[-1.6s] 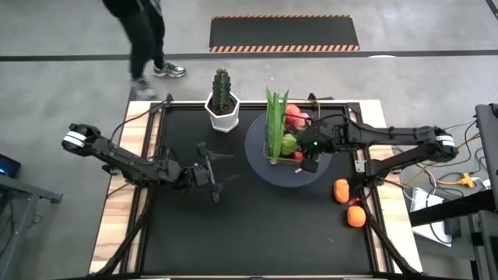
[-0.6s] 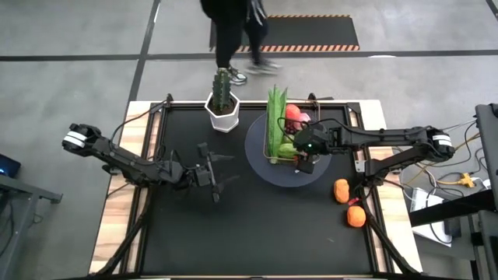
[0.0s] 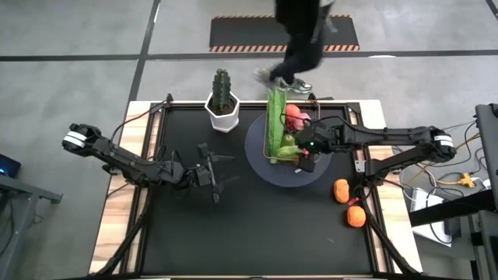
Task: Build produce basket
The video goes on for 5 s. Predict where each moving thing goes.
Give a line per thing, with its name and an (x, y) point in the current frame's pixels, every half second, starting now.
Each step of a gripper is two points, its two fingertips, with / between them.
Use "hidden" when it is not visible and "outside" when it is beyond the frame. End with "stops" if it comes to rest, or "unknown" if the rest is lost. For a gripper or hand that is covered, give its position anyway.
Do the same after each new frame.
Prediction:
oblong orange mango: (341, 191) (341, 191) (341, 191) (341, 191) (341, 191) (340, 192) (317, 179) (289, 154) (293, 131) (296, 124) (296, 126)
right gripper: (300, 159)/(300, 144) (304, 159)/(302, 142) (318, 172)/(315, 153) (335, 194)/(338, 175) (334, 197)/(347, 183) (333, 196)/(347, 188) (312, 184)/(325, 175) (285, 162)/(297, 150) (287, 135)/(301, 130) (289, 128)/(304, 124) (288, 130)/(304, 125)

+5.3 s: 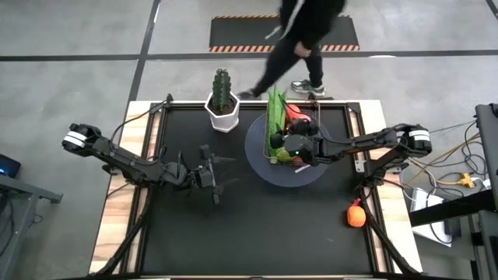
round orange: (356, 216) (356, 216) (356, 216) (356, 216) hidden hidden hidden (297, 187) hidden hidden hidden
right gripper: (288, 131)/(307, 126) (285, 135)/(308, 125) (296, 171)/(309, 158) (333, 212)/(343, 196) (339, 216)/(352, 203) (346, 221)/(362, 210) (347, 220)/(363, 212) (306, 201)/(318, 190) (295, 173)/(303, 159) (294, 143)/(297, 127) (295, 136)/(297, 120)

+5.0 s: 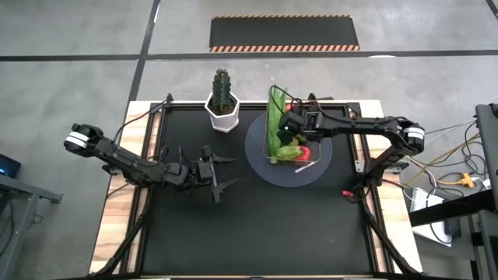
left gripper: (240, 179)/(237, 159) (241, 178)/(237, 159) (241, 178)/(237, 159) (241, 178)/(237, 159) (241, 178)/(237, 159) (240, 181)/(235, 163) (222, 182)/(221, 168) (207, 175)/(207, 169) (195, 165)/(195, 163) stops
right gripper: (295, 136)/(297, 120) (294, 130)/(298, 114) (292, 127)/(296, 111) (288, 130)/(292, 113) (290, 136)/(294, 115) (292, 136)/(294, 115) (294, 154)/(301, 134) (302, 164)/(306, 154) (310, 164)/(310, 162) (335, 155)/(335, 152) (331, 131)/(333, 128)

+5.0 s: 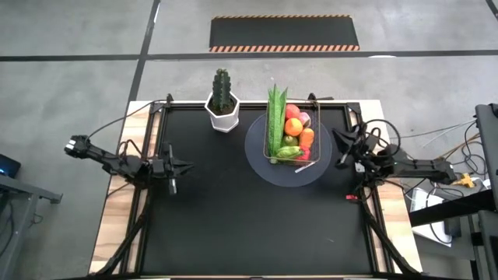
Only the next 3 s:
right gripper: (331, 131)/(333, 128) (325, 140)/(326, 138) (318, 149)/(319, 147) (315, 152)/(316, 151) stops

